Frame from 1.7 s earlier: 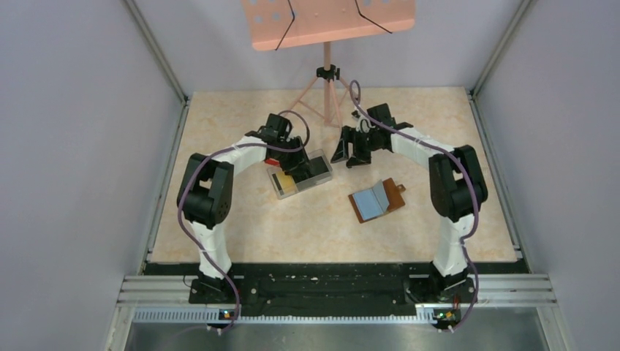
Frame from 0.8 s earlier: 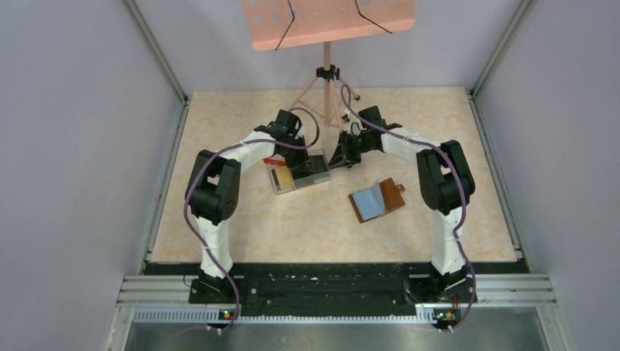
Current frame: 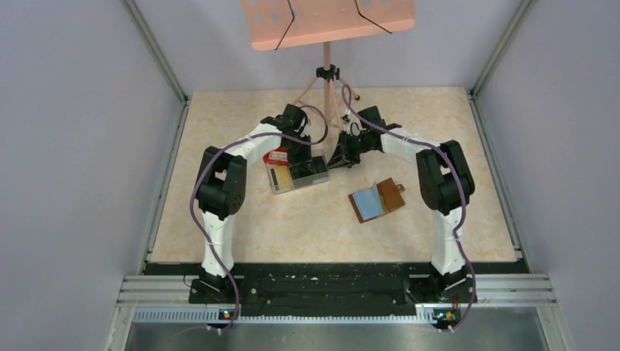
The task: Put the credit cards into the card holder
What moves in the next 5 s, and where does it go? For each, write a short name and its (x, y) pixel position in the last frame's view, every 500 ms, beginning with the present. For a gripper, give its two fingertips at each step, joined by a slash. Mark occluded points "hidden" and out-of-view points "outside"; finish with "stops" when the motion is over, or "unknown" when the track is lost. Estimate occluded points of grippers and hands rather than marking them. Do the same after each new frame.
black credit card: (312, 166) (311, 165) (311, 164) (312, 162) (314, 155) (329, 157) (350, 167) (355, 173) (357, 184) (367, 192) (384, 188)
robot's left gripper: (310, 171)/(313, 171) (311, 170)/(316, 169) (318, 162)/(323, 161) (319, 166)/(319, 166) (315, 160)/(315, 160) (326, 159)/(326, 159) (347, 170)/(347, 170) (345, 182)/(349, 180) (341, 195)/(348, 193) (337, 199)/(344, 199) (340, 201)/(347, 200)
robot's right gripper: (326, 167)/(327, 168) (325, 167)/(326, 167) (323, 165)/(324, 166) (319, 167)/(321, 168) (318, 156)/(331, 161) (346, 157)/(354, 162) (349, 166)/(350, 167) (353, 173)/(353, 173) (353, 188)/(353, 188) (365, 189)/(365, 189) (380, 180)/(380, 180)

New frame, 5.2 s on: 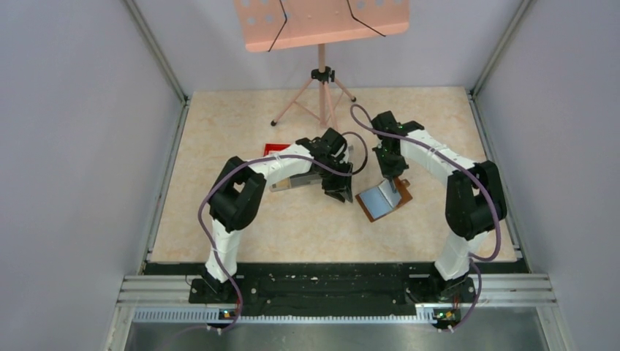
brown card holder with blue sleeves: (384, 199) (382, 201) (369, 207) (369, 207) (369, 207) (369, 207) (369, 207) (370, 209) (370, 210) (375, 209) (383, 208)
black credit card: (391, 186) (388, 199) (375, 202) (375, 202) (374, 202) (374, 201) (372, 200) (372, 206) (371, 209) (375, 208) (385, 209)
robot's left gripper: (345, 201)/(352, 201) (348, 202)/(355, 202) (341, 206)/(345, 206) stops
robot's right gripper: (391, 179)/(391, 179) (385, 198)/(386, 198) (371, 202)/(371, 202) (373, 202)/(373, 202) (372, 203)/(372, 203) (372, 202)/(372, 202) (370, 200)/(370, 200) (370, 208)/(370, 208) (367, 209)/(367, 209) (367, 207)/(372, 209) (367, 205)/(382, 209)

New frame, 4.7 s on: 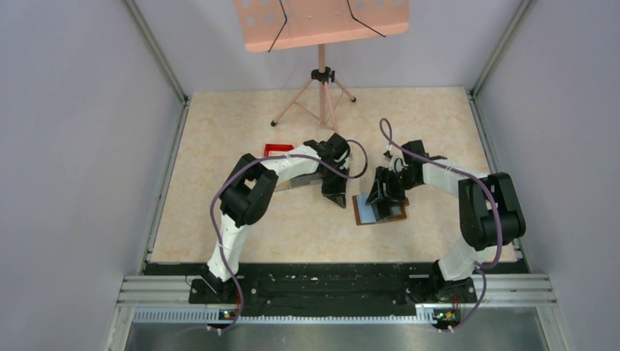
brown card holder with blue sleeves: (380, 208) (386, 209) (389, 210) (389, 210) (385, 210) (383, 209) (385, 210) (389, 211) (395, 213) stops
black credit card: (382, 208) (388, 210) (392, 211) (392, 211) (389, 211) (385, 208) (386, 209) (390, 211) (396, 212) stops
robot's left gripper: (345, 207)/(345, 207) (346, 207)/(346, 207) (352, 207)/(352, 207) (353, 211)/(357, 211) (358, 209)/(361, 209) (357, 214)/(357, 214) (357, 214)/(357, 214) (358, 214)/(358, 214) (360, 213)/(360, 213) (362, 212)/(364, 212) (362, 211)/(365, 211)
robot's right gripper: (367, 203)/(378, 206) (369, 206)/(387, 209) (375, 207)/(394, 210) (382, 206)/(391, 207) (385, 205)/(385, 205) (382, 200)/(382, 200) (378, 201)/(380, 201) (376, 203)/(390, 206) (377, 205)/(396, 208) (378, 202)/(399, 206) (381, 204)/(403, 207)

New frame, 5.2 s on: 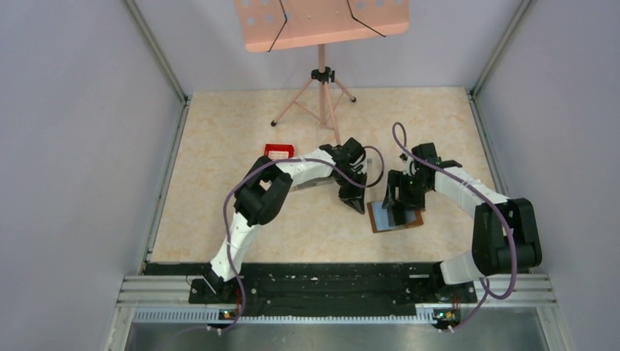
brown card holder with blue sleeves: (395, 213) (392, 217) (382, 219) (374, 216) (377, 211) (377, 211) (376, 212) (376, 212) (375, 212) (373, 211) (370, 211)
black credit card: (396, 213) (387, 217) (374, 218) (365, 214) (367, 211) (367, 211) (367, 211) (367, 211) (367, 211) (367, 210) hidden
robot's left gripper: (363, 212)/(364, 212) (365, 213)/(365, 213) (359, 211)/(360, 211) (346, 205)/(351, 205) (346, 202)/(354, 201) (356, 202)/(363, 200) (356, 209)/(362, 208) (360, 207)/(367, 206) stops
robot's right gripper: (384, 206)/(401, 209) (380, 212)/(391, 214) (376, 217)/(380, 219) (360, 207)/(368, 210) (366, 206)/(376, 208) (375, 210)/(376, 210) (376, 214)/(376, 214) (374, 215)/(375, 215) (374, 214)/(374, 214) (372, 213)/(373, 213) (371, 209)/(371, 209)

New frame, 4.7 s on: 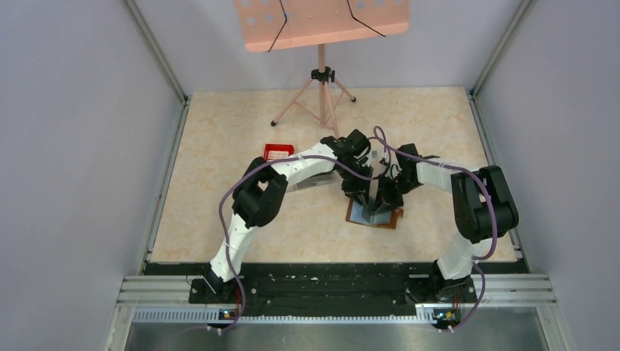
robot's left gripper: (365, 205)/(368, 206) (357, 204)/(359, 204) (368, 206)/(376, 205) (371, 209)/(380, 208) (338, 162)/(345, 159) (311, 169)/(319, 166) (315, 173)/(318, 172) (316, 172)/(320, 172) (315, 172)/(315, 172) (316, 171)/(316, 171) (327, 163)/(329, 162)
robot's right gripper: (372, 213)/(372, 213) (372, 193)/(372, 193) (377, 186)/(377, 186) (380, 183)/(380, 183) (361, 171)/(365, 173) (334, 166)/(341, 168) (329, 172)/(333, 173) stops

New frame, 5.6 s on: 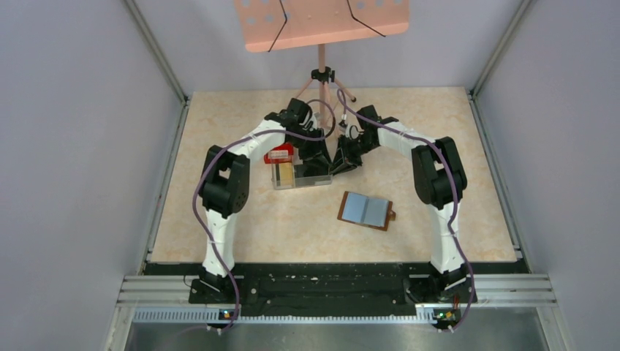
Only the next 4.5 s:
black credit card: (319, 164) (320, 164) (318, 160) (316, 159) (315, 157) (314, 156) (322, 157) (347, 166) (352, 170) (356, 184)
robot's left gripper: (324, 167)/(331, 164) (314, 170)/(323, 164) (318, 167)/(329, 158) (320, 165)/(326, 160) (318, 162)/(318, 162) (311, 160)/(311, 160) (317, 163)/(317, 163) (341, 169)/(341, 169) (343, 173)/(345, 172) (335, 195)/(340, 194)
robot's right gripper: (329, 174)/(331, 175) (329, 174)/(330, 174) (325, 168)/(327, 169) (323, 169)/(324, 169) (322, 168)/(323, 168) (319, 153)/(327, 156) (344, 158)/(351, 163) (350, 167)/(352, 171) (352, 166)/(352, 166) (358, 187)/(358, 187)

